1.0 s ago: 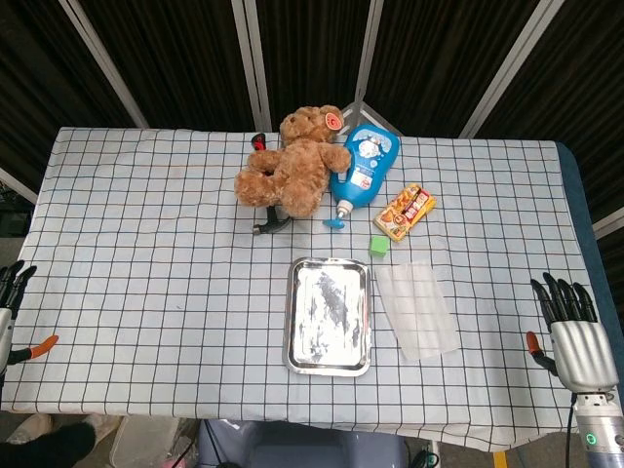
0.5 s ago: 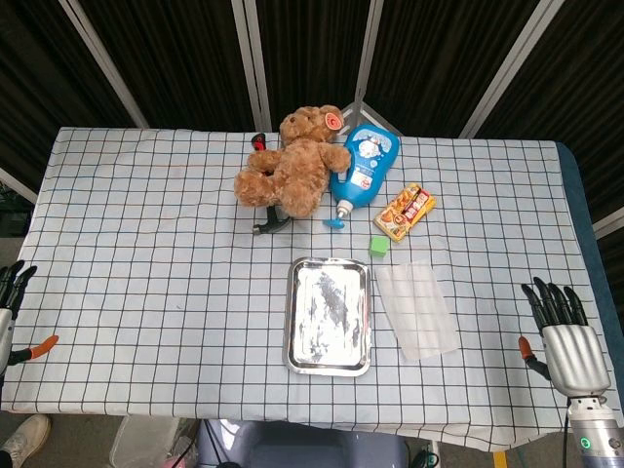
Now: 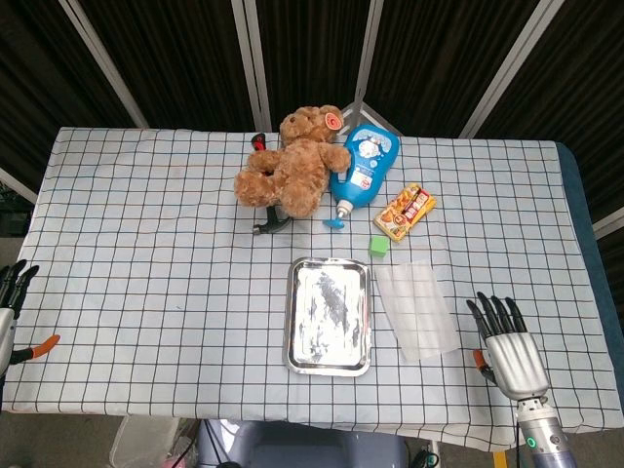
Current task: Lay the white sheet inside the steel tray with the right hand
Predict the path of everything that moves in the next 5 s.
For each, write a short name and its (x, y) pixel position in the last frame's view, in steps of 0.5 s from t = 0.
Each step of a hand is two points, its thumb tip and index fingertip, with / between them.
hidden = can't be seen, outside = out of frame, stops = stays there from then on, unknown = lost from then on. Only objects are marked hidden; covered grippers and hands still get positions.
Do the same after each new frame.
white translucent sheet: (417, 309) (417, 309) (417, 309) (414, 306) (409, 299) (398, 300) (368, 320) (342, 332) (329, 334) (328, 326) (327, 322)
right robot hand: (477, 351)/(468, 300) (472, 350)/(461, 303) (462, 351)/(452, 305) (451, 348)/(445, 321) (441, 342)/(442, 336) (431, 339)/(434, 336) (405, 351)/(408, 348) (378, 365)/(381, 361) (362, 376)/(364, 371) (355, 370)/(359, 367) (350, 368)/(354, 365)

